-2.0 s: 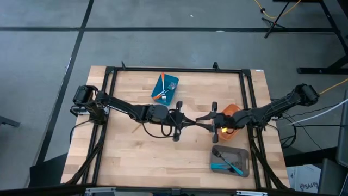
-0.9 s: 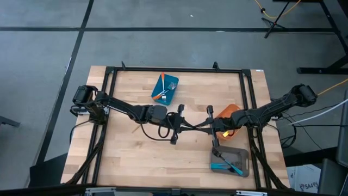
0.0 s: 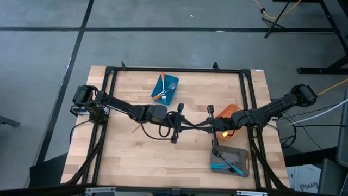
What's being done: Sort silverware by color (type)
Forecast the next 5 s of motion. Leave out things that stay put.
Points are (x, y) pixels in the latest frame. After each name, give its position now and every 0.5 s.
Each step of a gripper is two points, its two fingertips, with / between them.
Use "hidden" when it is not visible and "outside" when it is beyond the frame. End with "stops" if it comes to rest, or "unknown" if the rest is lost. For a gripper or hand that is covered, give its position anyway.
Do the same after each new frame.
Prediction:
black fork with teal handle: (203, 129) (205, 128) (210, 130) (217, 141) hidden hidden hidden hidden (227, 164) stops
robot's left gripper: (196, 126)/(195, 128) (196, 125)/(195, 129) (193, 127)/(192, 131) (191, 128)/(191, 131) (191, 128)/(191, 131) (191, 128)/(191, 131) (189, 129)/(189, 132) (188, 127)/(188, 130) (187, 125)/(187, 128) (168, 117)/(168, 120) (144, 116)/(145, 118)
robot's right gripper: (194, 127)/(194, 127) (195, 126)/(195, 126) (202, 127)/(202, 127) (217, 149)/(217, 149) (226, 157)/(226, 157) (224, 158)/(224, 158) (224, 157)/(224, 157) (224, 158)/(225, 155) (226, 160)/(227, 157) (222, 152)/(223, 148) (217, 146)/(218, 143)

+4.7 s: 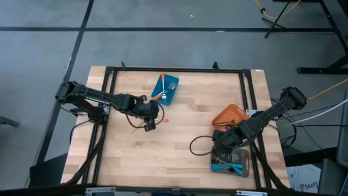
wooden fork: (141, 125) (141, 125) (142, 124) (145, 123) (152, 123) (165, 125) (174, 122) stops
robot's left gripper: (155, 114)/(156, 116) (141, 120)/(142, 123) (139, 124)/(140, 127) (140, 124)/(140, 125) (144, 126)/(144, 127) (159, 130)/(159, 130) (168, 129)/(168, 129) stops
robot's right gripper: (222, 149)/(222, 146) (215, 144)/(215, 140) (213, 143)/(213, 139) (212, 144)/(212, 140) (209, 136)/(209, 133) (196, 135)/(196, 131) (180, 131)/(179, 127) (174, 128)/(173, 125) stops

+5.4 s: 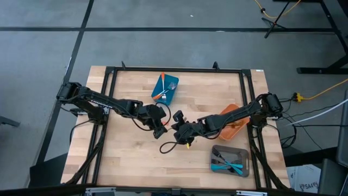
wooden fork: (176, 124) (179, 130) (183, 136) (206, 128) (221, 121) (223, 122) stops
robot's left gripper: (167, 130)/(167, 131) (167, 130)/(168, 131) (167, 129)/(168, 131) (166, 128)/(167, 130) (166, 128)/(167, 130) (166, 127)/(167, 129) (166, 127)/(168, 129) (166, 127)/(168, 129) (167, 126)/(167, 128) (157, 119)/(157, 122) (155, 119)/(155, 122)
robot's right gripper: (172, 126)/(172, 126) (172, 127)/(172, 127) (186, 133)/(186, 133) (207, 125)/(207, 125) (222, 121)/(222, 121) (225, 123)/(225, 123) stops

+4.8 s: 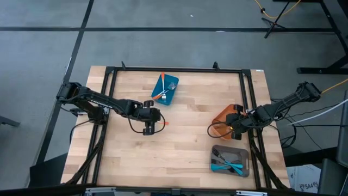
metal fork with orange handle: (157, 121) (157, 121) (157, 121) (159, 121) (163, 120) (169, 117) (170, 92) (166, 82) (164, 81) (164, 81) (165, 83)
robot's left gripper: (157, 118)/(157, 121) (152, 118)/(153, 121) (151, 119)/(151, 121) (150, 121)/(150, 122) (152, 122)/(152, 122) (164, 121)/(164, 121) (170, 97)/(170, 98) (165, 86)/(166, 86) (164, 87)/(164, 87) stops

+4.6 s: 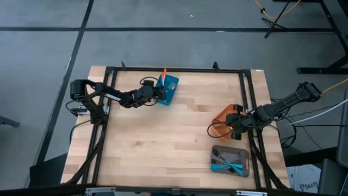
metal fork with orange handle: (164, 81) (166, 84) (168, 88) (170, 91) stops
robot's left gripper: (164, 87)/(164, 87) (162, 87)/(163, 87) (161, 87)/(164, 87) (166, 87)/(168, 87) (172, 88)/(173, 88) (158, 89)/(158, 89) (137, 98)/(137, 98) (137, 108)/(137, 108) (138, 113)/(138, 113) stops
robot's right gripper: (226, 125)/(227, 122) (226, 125)/(227, 122) (226, 125)/(227, 122) (226, 125)/(226, 122) (220, 124)/(220, 121) (220, 116)/(220, 112) (228, 107)/(229, 103) (233, 105)/(233, 101) (228, 110)/(229, 106) (229, 111)/(229, 107) (234, 108)/(234, 104)

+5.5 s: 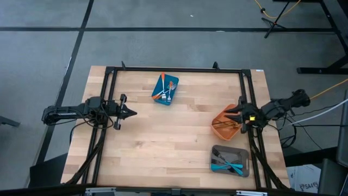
robot's right gripper: (225, 115)/(225, 112) (221, 118)/(221, 115) (219, 119)/(219, 116) (218, 120)/(218, 117) stops

